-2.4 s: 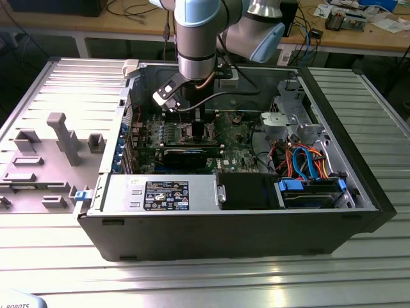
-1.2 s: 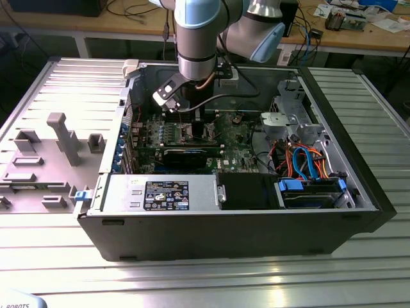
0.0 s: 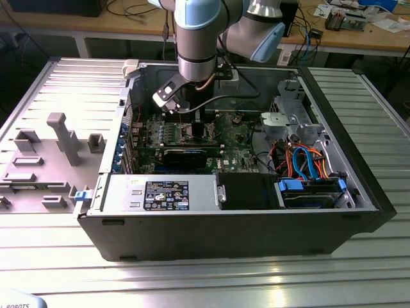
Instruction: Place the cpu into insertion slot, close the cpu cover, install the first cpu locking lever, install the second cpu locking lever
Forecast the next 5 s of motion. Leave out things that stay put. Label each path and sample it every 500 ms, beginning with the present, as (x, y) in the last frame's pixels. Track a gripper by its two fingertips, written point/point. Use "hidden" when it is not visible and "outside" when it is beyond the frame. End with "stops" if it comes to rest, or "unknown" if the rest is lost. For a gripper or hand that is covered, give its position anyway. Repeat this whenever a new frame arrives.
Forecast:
gripper: (197, 140)/(196, 126) (197, 139)/(196, 126) (197, 139)/(196, 125) (197, 139)/(196, 125) (197, 138)/(196, 124) (197, 136)/(197, 122) (197, 135)/(197, 121) (197, 133)/(197, 124) (197, 130)/(197, 127) stops

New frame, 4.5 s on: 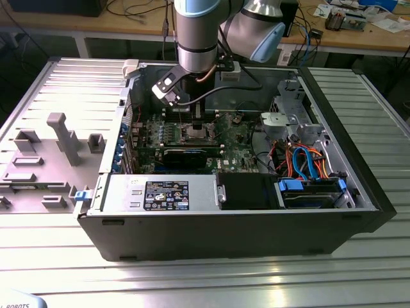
gripper: (197, 128)/(197, 128) (197, 128)/(197, 128) (197, 128)/(197, 128) (197, 127)/(197, 127) (197, 125)/(197, 125) (197, 125)/(197, 125) (198, 125)/(198, 125) (198, 124)/(198, 124) (199, 118)/(199, 118) stops

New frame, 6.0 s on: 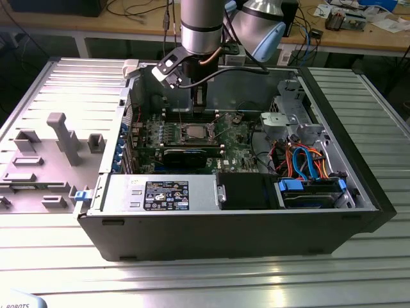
gripper: (197, 117)/(197, 117) (197, 117)/(197, 117) (198, 117)/(198, 117) (199, 116)/(199, 116) (211, 116)/(211, 115) (220, 116)/(220, 115) (221, 116)/(221, 116) (221, 116)/(221, 116) (222, 116)/(222, 116) (224, 116)/(224, 116) (228, 117)/(228, 116)

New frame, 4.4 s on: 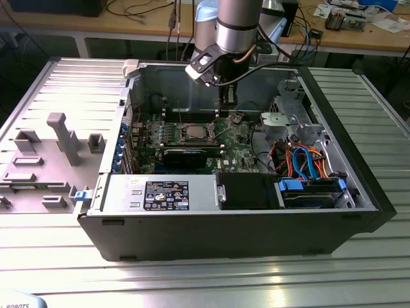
gripper: (223, 116)/(223, 116) (227, 116)/(227, 116) (233, 117)/(233, 117) (238, 118)/(238, 118) (237, 121)/(237, 121) (236, 121)/(236, 121) (236, 121)/(236, 121) (236, 121)/(236, 121) (235, 121)/(234, 121) stops

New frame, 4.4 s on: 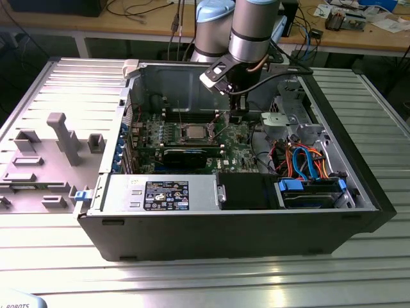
gripper: (233, 121)/(233, 121) (232, 121)/(232, 121) (232, 121)/(232, 121) (232, 121)/(232, 121) (231, 121)/(231, 121) (229, 121)/(229, 121) (229, 121)/(229, 121) (228, 121)/(228, 121) (227, 121)/(227, 121) stops

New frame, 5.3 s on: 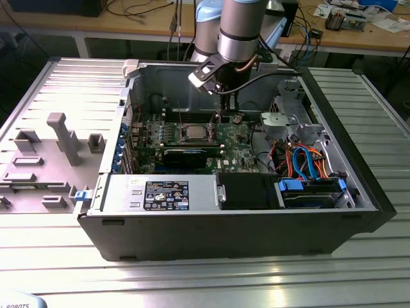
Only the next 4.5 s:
metal CPU socket cover: (214, 123) (213, 122) (212, 122) (211, 122) (210, 122) (208, 123) (203, 127) (198, 131) stops
gripper: (224, 121)/(224, 121) (223, 121)/(223, 121) (221, 121)/(221, 121) (219, 121)/(219, 121) (217, 121)/(217, 121) (215, 121)/(215, 121) (213, 121)/(213, 121) (211, 122)/(211, 121) (207, 123)/(207, 123) (203, 123)/(203, 123)

